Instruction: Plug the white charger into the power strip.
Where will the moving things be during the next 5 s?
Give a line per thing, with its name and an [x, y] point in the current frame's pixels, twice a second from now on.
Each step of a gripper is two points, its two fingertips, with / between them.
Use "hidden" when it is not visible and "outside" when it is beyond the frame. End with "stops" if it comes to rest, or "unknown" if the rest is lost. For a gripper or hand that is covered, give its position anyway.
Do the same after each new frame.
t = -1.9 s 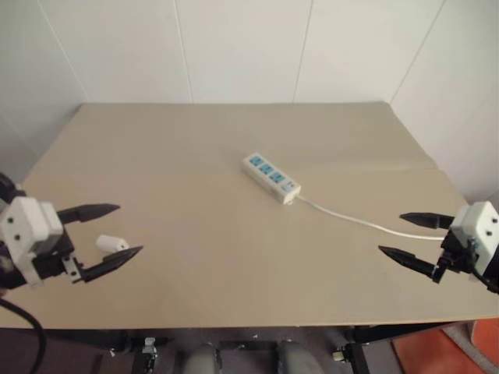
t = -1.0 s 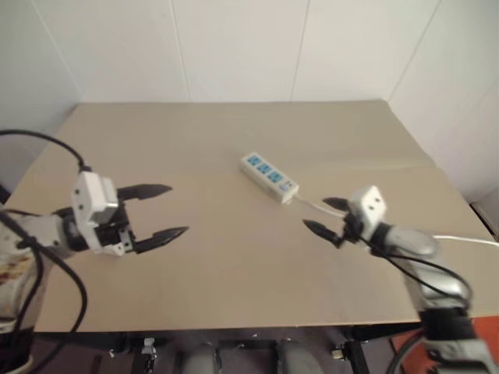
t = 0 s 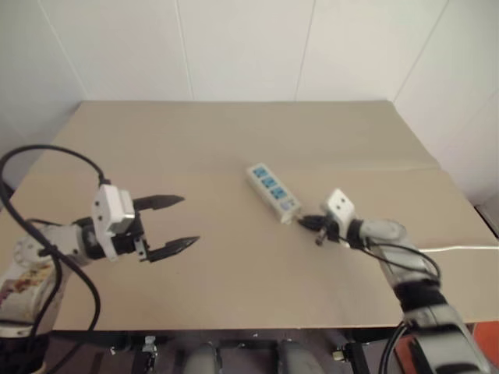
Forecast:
white power strip with blue sockets: [274, 193] [263, 228] [263, 228] [263, 228] [261, 227] [256, 226] [251, 230] [242, 242] [236, 251] [236, 254] [235, 256]
left gripper: [186, 199]/[200, 237] [189, 197]/[203, 235] [189, 199]/[203, 237] [189, 200]/[203, 238] [189, 200]/[203, 238] [189, 200]/[203, 238] [187, 200]/[199, 238] [158, 182]/[157, 222] [128, 196]/[104, 229] [120, 235]/[94, 261] [122, 245]/[102, 266]
right gripper: [302, 217]/[297, 221] [300, 236]/[292, 251] [288, 229]/[274, 248] [277, 221]/[257, 245] [283, 224]/[263, 245] [282, 226]/[262, 248] [279, 228]/[260, 250] [270, 232]/[259, 259] [264, 235]/[258, 266] [263, 238]/[257, 270] [263, 241]/[257, 272]

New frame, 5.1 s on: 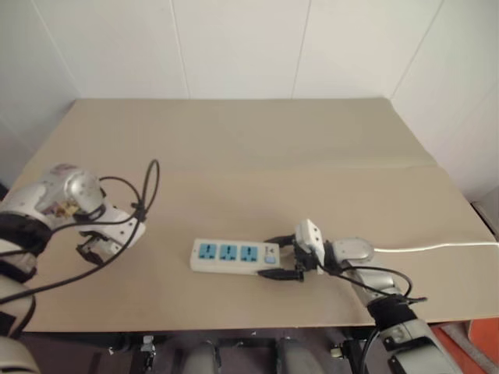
white charger: [105, 247] [105, 247] [179, 187] [265, 210] [258, 242] [253, 249] [249, 252] [248, 252] [245, 252] [242, 252] [246, 258]
left gripper: [122, 246]/[104, 266] [119, 245]/[111, 255] [191, 182]/[185, 198] [278, 196]/[276, 213] [270, 231]/[269, 245] [264, 237]/[264, 251] [262, 240]/[261, 253] [261, 241]/[260, 254] [257, 239]/[256, 253] [253, 238]/[253, 252] [257, 245]/[257, 259]

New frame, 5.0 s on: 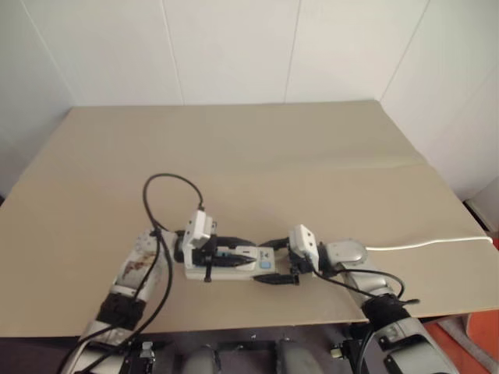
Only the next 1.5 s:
left gripper: [257, 245]/[257, 259] [255, 249]/[254, 263] [237, 244]/[234, 273] [215, 229]/[211, 266]

